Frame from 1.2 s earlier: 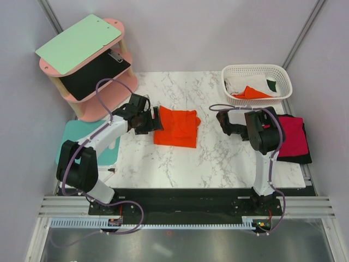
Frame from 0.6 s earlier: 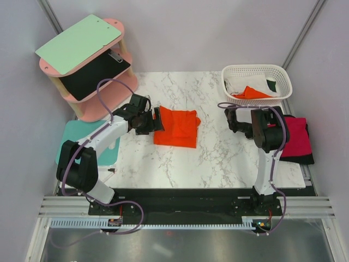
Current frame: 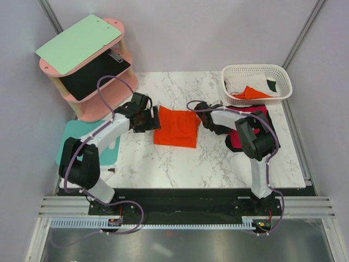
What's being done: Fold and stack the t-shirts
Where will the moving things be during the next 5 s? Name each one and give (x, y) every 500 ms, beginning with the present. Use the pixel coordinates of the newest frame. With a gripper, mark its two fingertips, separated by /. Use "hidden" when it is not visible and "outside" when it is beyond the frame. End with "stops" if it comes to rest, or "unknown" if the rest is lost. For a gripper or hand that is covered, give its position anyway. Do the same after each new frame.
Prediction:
folded orange t-shirt: (176, 127) (176, 127) (176, 127) (175, 127) (174, 125) (175, 127) (192, 130) (212, 127) (229, 121) (237, 121) (241, 122)
folded crimson t-shirt: (249, 127) (241, 125) (238, 125) stops
folded black t-shirt: (251, 129) (242, 128) (239, 128) stops
robot's right gripper: (231, 132)/(231, 132) (201, 125)/(213, 123) (192, 125)/(206, 124) (187, 125)/(200, 128) (179, 119)/(189, 122) (180, 124)/(180, 124) (200, 124)/(200, 124) (220, 118)/(220, 118) (241, 111)/(241, 111) (253, 118)/(253, 118) (249, 119)/(266, 126)

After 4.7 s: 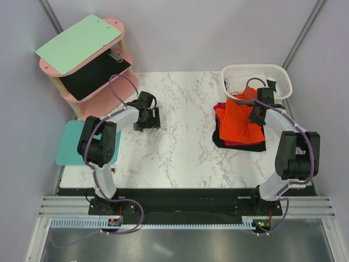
folded orange t-shirt: (240, 122) (241, 122) (241, 122) (241, 122) (241, 122) (242, 122) (241, 123) (241, 123) (241, 123) (243, 124) (262, 133)
folded crimson t-shirt: (238, 125) (238, 125) (238, 125) (238, 125) (238, 125) (238, 125) (238, 125) (238, 125) (239, 125) (241, 126) (261, 134)
folded black t-shirt: (239, 128) (239, 128) (239, 128) (239, 128) (239, 128) (239, 128) (239, 128) (239, 128) (239, 128) (241, 129) (261, 137)
robot's left gripper: (143, 130)/(158, 128) (144, 130)/(158, 128) (149, 130)/(163, 129) (202, 114)/(202, 114) (230, 124)/(230, 124) (226, 132)/(226, 132) (220, 135)/(220, 135) (190, 118)/(190, 118) (177, 124)/(177, 124) stops
robot's right gripper: (254, 121)/(254, 121) (249, 108)/(266, 115) (226, 116)/(226, 116) (238, 114)/(238, 114) (245, 118)/(245, 118) (246, 121)/(246, 121) (244, 113)/(244, 113) (213, 100)/(213, 100) (207, 119)/(207, 119) (217, 121)/(217, 121) (238, 130)/(238, 130)

